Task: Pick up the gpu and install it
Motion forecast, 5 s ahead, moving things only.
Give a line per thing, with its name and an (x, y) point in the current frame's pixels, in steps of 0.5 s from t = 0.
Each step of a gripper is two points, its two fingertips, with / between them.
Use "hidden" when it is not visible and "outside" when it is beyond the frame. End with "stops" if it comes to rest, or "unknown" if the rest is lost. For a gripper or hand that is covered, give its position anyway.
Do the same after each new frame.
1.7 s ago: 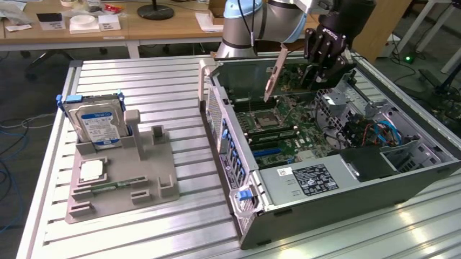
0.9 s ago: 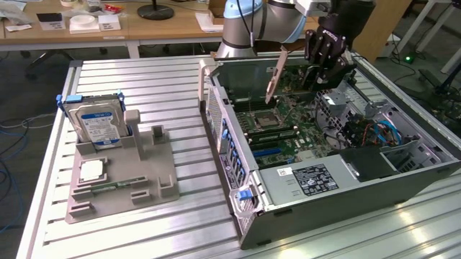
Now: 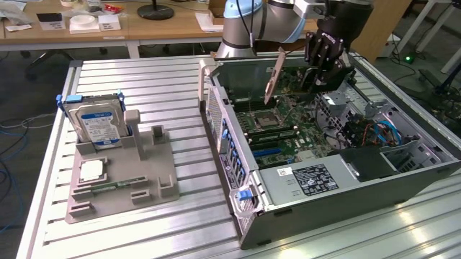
green graphics card with metal bracket: (310, 79) (310, 79) (310, 82) (310, 86) (310, 86) (309, 87) (308, 89) (307, 91) (306, 93) (304, 94) (303, 96)
gripper: (308, 86)/(312, 92) (308, 86)/(312, 92) (308, 92)/(312, 98) (308, 92)/(312, 98) (308, 92)/(312, 98) (308, 94)/(311, 99) (306, 96)/(310, 102) (306, 98)/(309, 103) (305, 98)/(309, 104) (303, 100)/(306, 106) (302, 102)/(306, 107)

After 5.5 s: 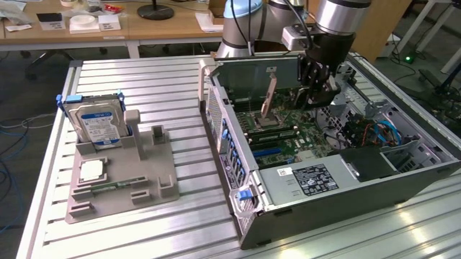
green graphics card with metal bracket: (303, 98) (297, 101) (296, 104) (294, 107) (291, 109) (289, 112) (287, 114) (285, 117) (283, 119) (281, 121) (279, 123)
gripper: (301, 104)/(305, 110) (296, 108)/(300, 113) (296, 110)/(299, 116) (294, 112)/(298, 118) (290, 114)/(294, 120) (288, 116)/(292, 122) (289, 120)/(293, 126) (287, 122)/(290, 128) (283, 125)/(286, 131) stops

